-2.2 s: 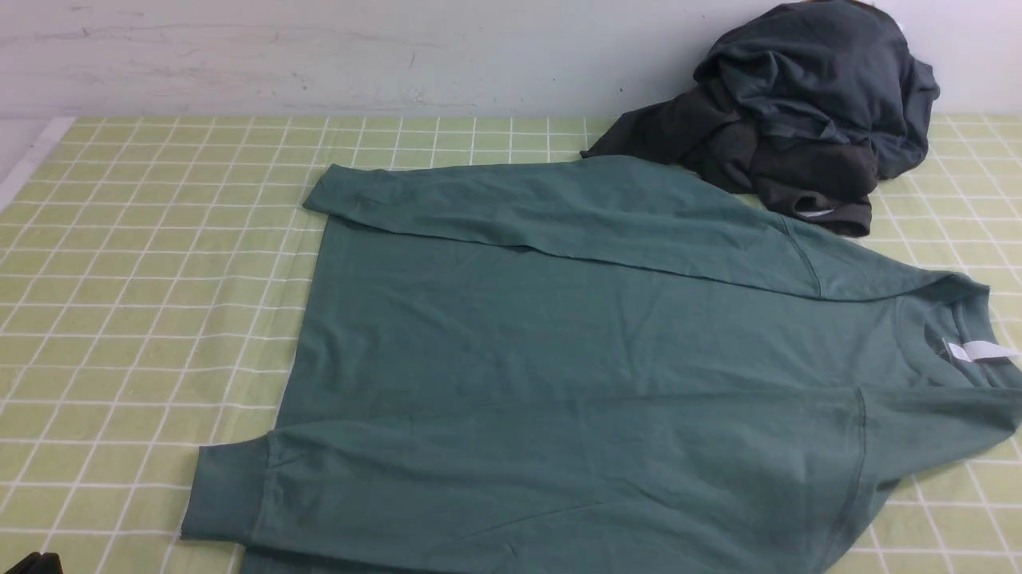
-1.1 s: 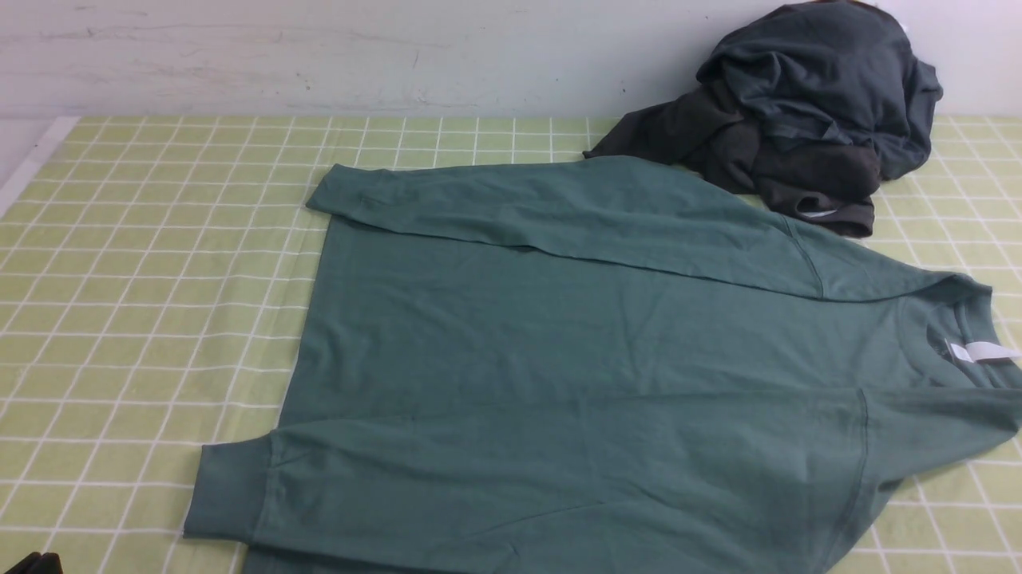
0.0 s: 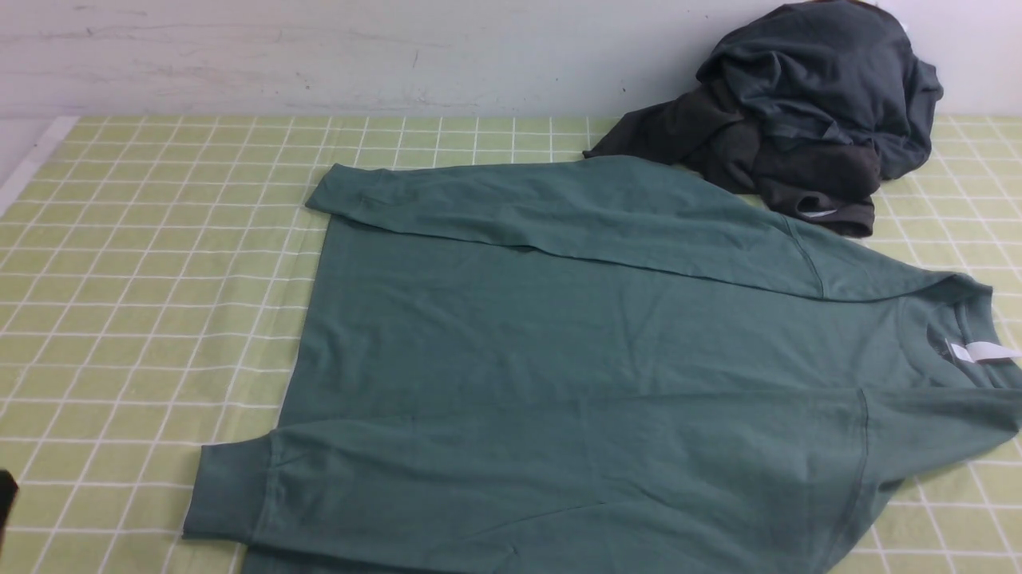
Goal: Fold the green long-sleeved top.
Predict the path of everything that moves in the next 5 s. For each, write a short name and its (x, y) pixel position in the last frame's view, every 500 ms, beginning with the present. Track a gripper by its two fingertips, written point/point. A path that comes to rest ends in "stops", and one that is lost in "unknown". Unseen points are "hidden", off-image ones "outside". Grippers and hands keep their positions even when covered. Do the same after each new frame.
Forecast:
robot's left gripper: (12, 500)/(12, 500) outside (19, 283)/(19, 283) (161, 451)/(182, 451) (220, 444)/(237, 444) (302, 201)/(302, 201) (226, 434)/(267, 439) (219, 455)/(235, 457) (326, 148)/(327, 149) (293, 296)/(294, 296) (304, 281)/(305, 281)
robot's right gripper: outside outside outside (940, 392)/(940, 392) (920, 380)/(920, 380) (922, 376)/(922, 376) (920, 376)/(920, 376) (918, 375)/(918, 375) (921, 370)/(921, 370) (923, 375)/(923, 375) (851, 381)/(888, 379)

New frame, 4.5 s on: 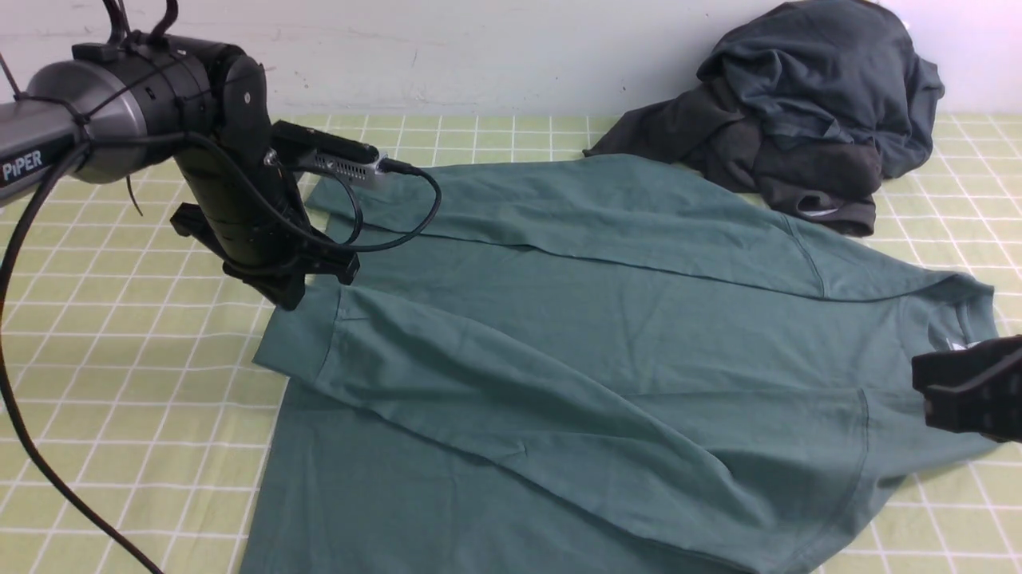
robot's left gripper: (293, 296)/(294, 296) (304, 281)/(305, 281) (311, 286)/(312, 286) (322, 279)/(323, 279) (339, 243)/(348, 245) (308, 186)/(355, 186) (343, 192)/(350, 192) (348, 71)/(352, 70) (300, 320)/(308, 322) (272, 414)/(312, 438) outside
robot's right gripper: (923, 375)/(923, 375) (851, 381)/(888, 379) (845, 403)/(875, 406) (915, 350)/(916, 350) (960, 359)/(963, 359) (933, 363)/(976, 361) (881, 374)/(914, 371) (918, 324)/(943, 321) (911, 304)/(935, 302) (866, 304)/(888, 302) (838, 303)/(859, 301)

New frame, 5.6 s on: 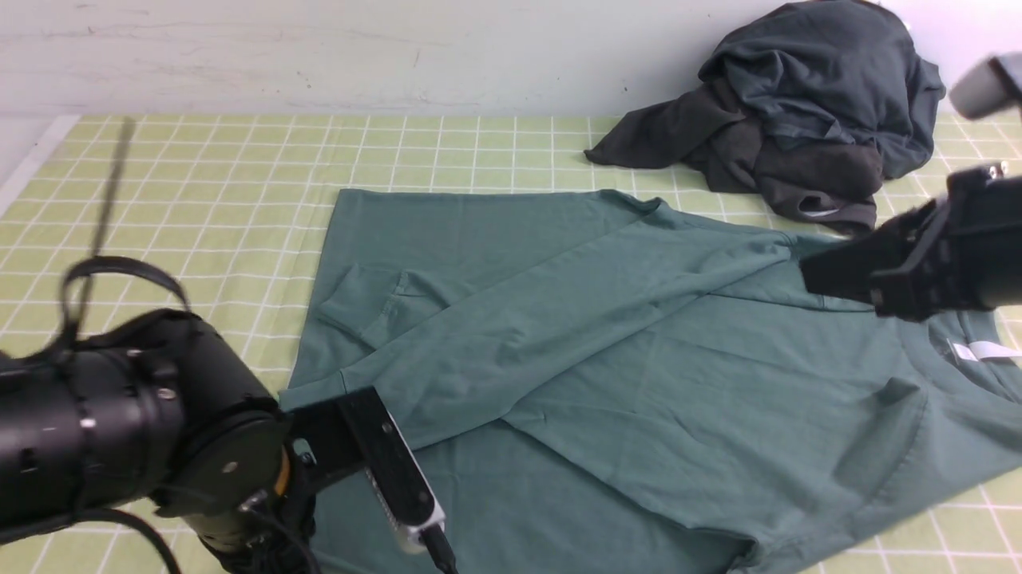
green long-sleeved top: (612, 384) (612, 384) (612, 384) (612, 384) (615, 383) (616, 383) (616, 382) (607, 353) (607, 296) (619, 279) (623, 281)
robot's left gripper: (278, 549)/(278, 549) outside outside (289, 565)/(289, 565) (304, 538)/(304, 539) (317, 538)/(317, 538) (321, 542)/(321, 542) (275, 482)/(276, 482) (312, 205)/(312, 205) (351, 174)/(362, 178) (275, 100)/(306, 115)
robot's right gripper: (810, 277)/(828, 270) (736, 302)/(737, 300) (739, 342)/(740, 341) (793, 264)/(794, 262) (866, 518)/(864, 482) (904, 522)/(885, 477) (911, 504)/(905, 485) (919, 443)/(920, 441) (867, 249)/(867, 248) (817, 212)/(824, 204) (938, 221)/(951, 216)

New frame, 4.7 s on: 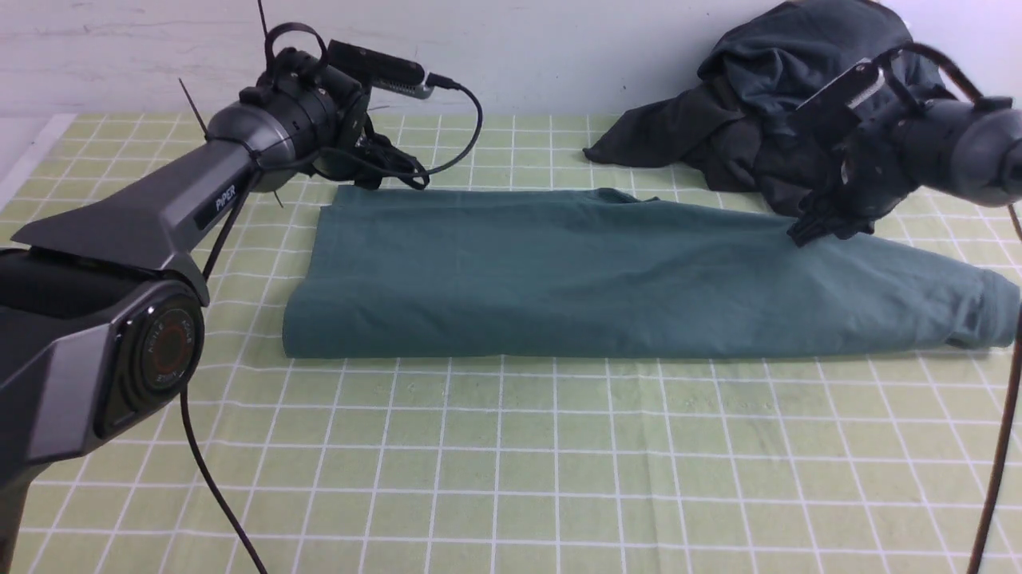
green long-sleeved top: (623, 281) (623, 281) (623, 281) (623, 281) (623, 281) (689, 287) (665, 264) (625, 274) (595, 290) stops
robot's left gripper: (342, 161)/(374, 170) (281, 42)/(290, 45) (234, 163)/(234, 163) (46, 321)/(46, 322) (46, 300)/(46, 300) (29, 298)/(29, 298) (25, 289)/(25, 289) (37, 288)/(38, 288) (45, 286)/(46, 286) (54, 283)/(54, 283) (54, 282)/(54, 282)
robot's right gripper: (829, 219)/(850, 204) (981, 260)/(982, 260) outside (988, 308)/outside (951, 332)/(997, 345) outside (825, 40)/(827, 40) (434, 205)/(457, 200) (442, 221)/(452, 218) (438, 176)/(439, 175) outside

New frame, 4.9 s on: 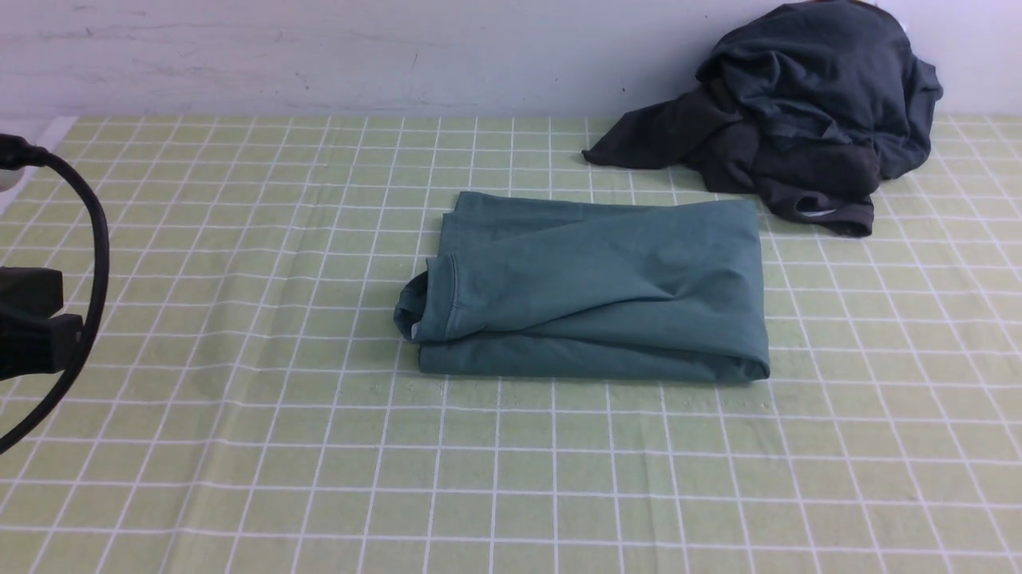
robot's left gripper: (54, 282)/(54, 282) (54, 282)/(54, 282) (54, 282)/(54, 282) (55, 284)/(55, 284) (56, 285)/(56, 285) (54, 324)/(54, 324) outside (45, 566)/(45, 566) (27, 571)/(28, 571) outside outside

